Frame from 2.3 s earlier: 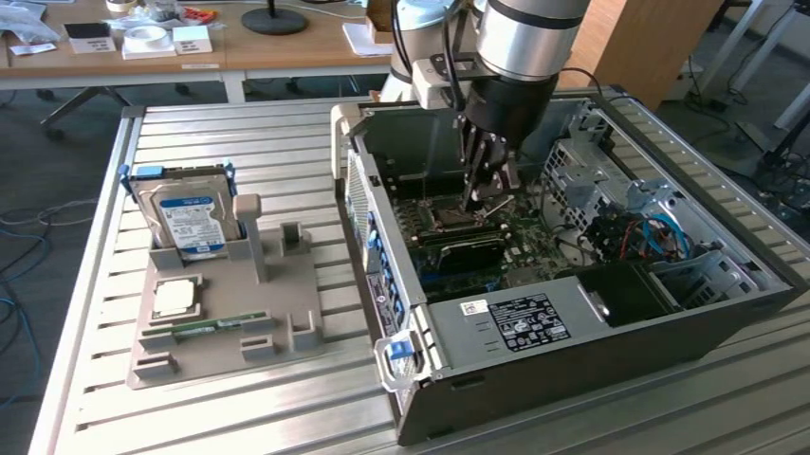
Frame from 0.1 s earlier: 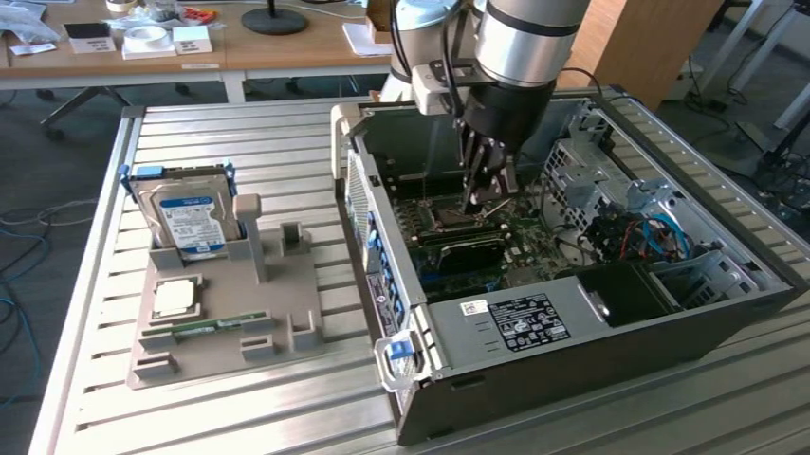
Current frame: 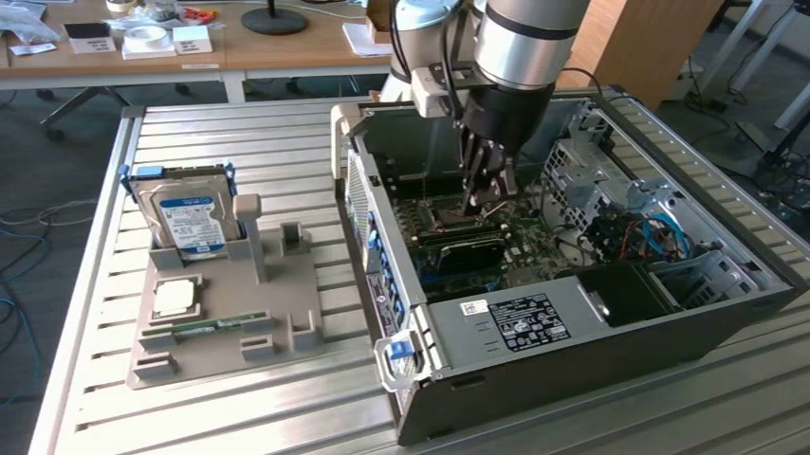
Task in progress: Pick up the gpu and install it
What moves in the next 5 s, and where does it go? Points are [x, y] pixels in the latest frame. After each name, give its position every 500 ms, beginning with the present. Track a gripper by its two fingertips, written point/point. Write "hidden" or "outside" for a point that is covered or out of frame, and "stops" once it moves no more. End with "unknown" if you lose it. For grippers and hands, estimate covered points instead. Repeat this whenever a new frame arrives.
gripper: [469, 213]/[469, 213] [468, 215]/[468, 216] [467, 219]/[467, 219] [469, 219]/[469, 219] [470, 220]/[471, 220] [469, 224]/[469, 225] [467, 229]/[467, 229] [467, 230]/[467, 230] [465, 230]/[466, 231] stops

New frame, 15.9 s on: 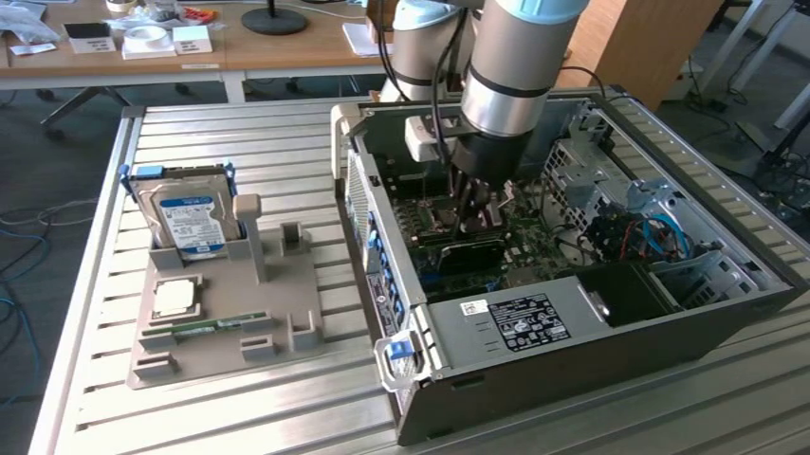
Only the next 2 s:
gripper: [460, 236]/[460, 237] [462, 230]/[462, 230] [465, 221]/[465, 221] [468, 210]/[468, 211] [471, 200]/[472, 201]

